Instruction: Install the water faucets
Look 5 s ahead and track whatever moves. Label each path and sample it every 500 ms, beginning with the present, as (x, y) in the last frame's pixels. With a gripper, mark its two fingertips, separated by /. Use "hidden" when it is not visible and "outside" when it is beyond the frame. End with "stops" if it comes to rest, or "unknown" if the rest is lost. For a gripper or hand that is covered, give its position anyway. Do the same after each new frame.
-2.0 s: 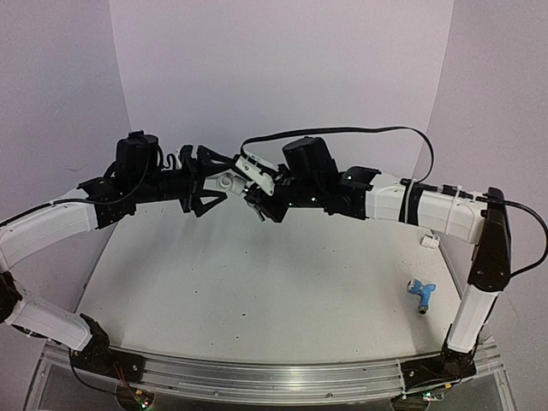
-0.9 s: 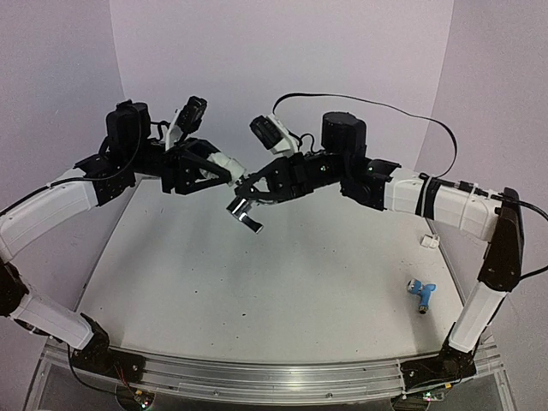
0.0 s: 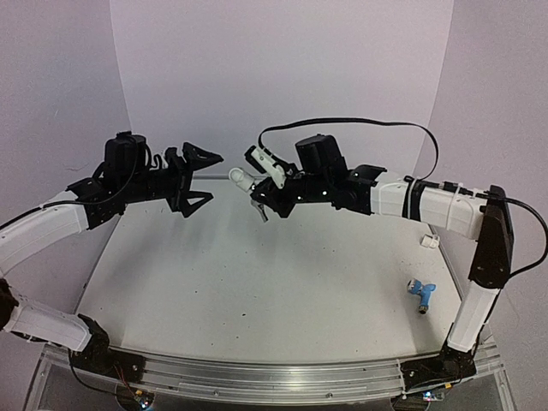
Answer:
chrome faucet: (261, 200) (251, 206) (241, 215) (255, 199) (268, 193) (259, 197) (251, 201) (260, 199) (277, 194) (264, 207) (254, 211)
white elbow pipe fitting: (241, 180) (229, 186) (224, 182) (235, 159) (251, 159) (239, 165) (227, 171) (237, 169) (259, 166) (240, 185) (234, 180)
left gripper: (223, 159)/(213, 196) (243, 170)/(231, 191) (243, 170)/(240, 173) (214, 158)/(209, 163) (194, 136)/(189, 164) (212, 148)/(206, 169) (230, 160)/(224, 174) (227, 151)/(220, 164) (209, 144)/(203, 175) (245, 167)/(241, 198) (254, 166)/(250, 174)
right gripper: (251, 196)/(257, 187) (239, 200)/(246, 190) (231, 202)/(237, 195) (244, 184)/(251, 178) (259, 181)/(266, 171) (249, 185)/(256, 176) (240, 189)/(247, 181) (249, 186)/(255, 179) (267, 183)/(274, 174) (251, 200)/(257, 190) (244, 198)/(251, 191)

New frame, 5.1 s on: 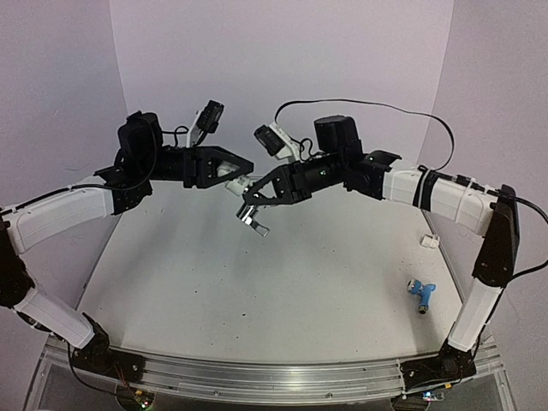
chrome faucet: (253, 212) (262, 207) (270, 210) (264, 209) (254, 202) (247, 199) (253, 208) (259, 216) (254, 217) (254, 215) (252, 213)
white elbow pipe fitting: (234, 179) (235, 178) (242, 188) (240, 187) (233, 177) (225, 174) (229, 187) (233, 198) (229, 196) stops
left gripper: (254, 166)/(251, 170) (241, 156)/(233, 175) (226, 148)/(223, 185) (245, 164)/(237, 194) (251, 169)/(241, 184) (239, 164)/(237, 171) (231, 170)/(229, 180) (223, 175)/(220, 190) (219, 181)/(212, 200) (234, 201)/(230, 211) (230, 194)/(226, 205)
right gripper: (243, 198)/(250, 191) (248, 195)/(254, 187) (255, 203)/(261, 193) (252, 203)/(257, 193) (243, 192)/(249, 185) (237, 188)/(243, 182) (243, 197)/(249, 191) (248, 205)/(253, 199) (244, 205)/(249, 199) stops

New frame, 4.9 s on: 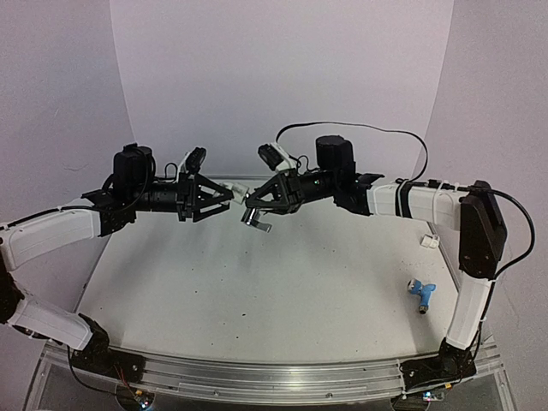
chrome faucet: (255, 214) (238, 213) (180, 236) (173, 248) stops
white elbow pipe fitting: (230, 193) (213, 196) (155, 228) (151, 247) stops
white elbow pipe fitting: (430, 241) (430, 241) (430, 241) (430, 241) (430, 241) (430, 241) (428, 240) (426, 236) (336, 238) (273, 267) (237, 302)
left gripper: (234, 195)/(230, 206) (218, 195)/(215, 204) (163, 226)/(159, 237) (160, 239)/(154, 258) (145, 230)/(134, 255) (145, 220)/(133, 245) (147, 213)/(136, 236) (147, 206)/(135, 229) (181, 206)/(170, 229) (221, 220)/(209, 241) (255, 237)/(241, 255)
right gripper: (246, 203)/(251, 197) (253, 210)/(249, 199) (311, 228)/(294, 215) (342, 228)/(317, 223) (423, 240)/(393, 225) (443, 243)/(411, 225) (439, 242)/(415, 230) (432, 241)/(411, 235) (335, 248)/(337, 233) (283, 258)/(290, 240) (265, 269)/(267, 251)

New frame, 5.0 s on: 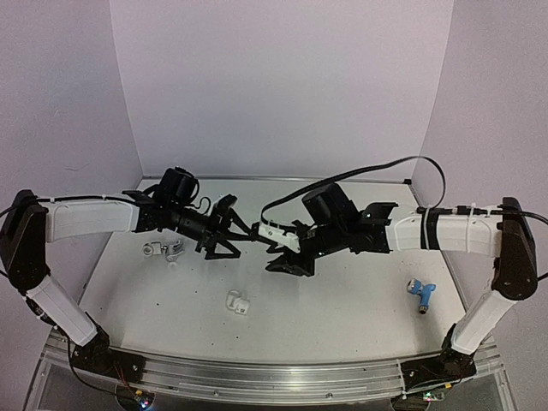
white elbow pipe fitting: (237, 302) (234, 308) (231, 313) (231, 313) (228, 311) (240, 304) (242, 275) (243, 261) (248, 257) hidden hidden
left gripper: (255, 237)/(241, 255) (239, 264)/(219, 278) (221, 284)/(198, 297) (205, 283)/(184, 299) (193, 280)/(171, 297) (199, 269)/(179, 291) (233, 255)/(219, 276) (248, 257)/(241, 272) (252, 258)/(245, 268) (228, 274)/(216, 277) (224, 282)/(208, 281)
right gripper: (265, 269)/(267, 251) (253, 288)/(253, 277) (242, 312)/(239, 308) (245, 316)/(241, 297) (232, 319)/(226, 298) (237, 315)/(240, 295) (236, 286)/(244, 267) (235, 271)/(244, 254) (244, 267)/(253, 249) (359, 253)/(338, 247) (445, 280)/(414, 263)

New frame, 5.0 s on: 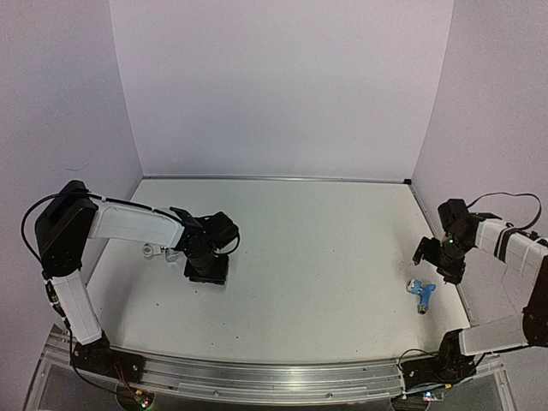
blue faucet: (421, 293) (421, 293) (417, 283) (414, 281) (411, 276) (335, 230) (305, 219) (292, 215) (272, 200) (279, 216) (280, 213)
left gripper: (223, 283)/(208, 281) (233, 264)/(199, 262) (238, 226)/(210, 234) (259, 212)/(230, 223) (265, 212)/(235, 223) (302, 241)/(277, 247) (309, 242)/(291, 248) (297, 238)/(286, 244) (279, 224)/(271, 229) (281, 240)/(277, 247) (273, 240)/(268, 248)
right gripper: (445, 280)/(414, 263) (434, 300)/(405, 285) (426, 295)/(404, 281) (425, 294)/(399, 277) (421, 283)/(398, 268) (339, 240)/(321, 213) (309, 230)/(293, 203) (301, 223)/(280, 198) (312, 207)/(305, 201) (285, 217)/(282, 211) (273, 227)/(269, 222)

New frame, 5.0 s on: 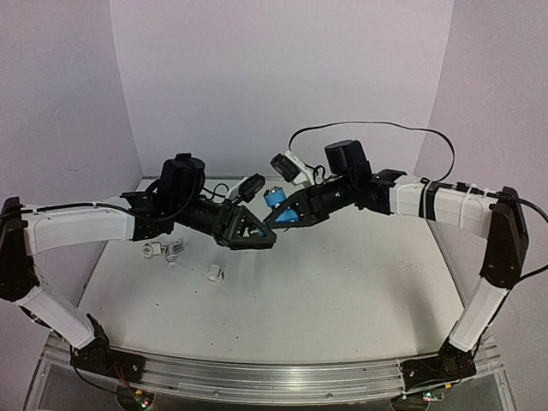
white elbow pipe fitting: (215, 273) (215, 273) (214, 273) (224, 256) (215, 193) (213, 177) (210, 174) (203, 165) (201, 140) (193, 147) (192, 135)
blue faucet: (276, 212) (327, 218) (344, 226) (330, 221) (306, 179) (276, 169) (265, 164) (258, 152) (257, 130) (245, 142) (244, 134)
left gripper: (276, 239)/(272, 247) (245, 255)/(221, 259) (229, 267)/(203, 268) (236, 256)/(218, 256) (229, 182)/(215, 200) (227, 161)/(214, 186) (224, 158)/(213, 180) (217, 150)/(209, 162) (215, 131)/(214, 137) (207, 137)/(210, 154) (205, 123)/(210, 145)
right gripper: (269, 227)/(265, 222) (318, 228)/(320, 221) (334, 234)/(339, 225) (319, 230)/(326, 221) (290, 191)/(294, 175) (259, 182)/(262, 162) (248, 177)/(252, 158) (241, 164)/(244, 149) (239, 139)/(241, 129) (229, 145)/(230, 152) (228, 132)/(226, 145)

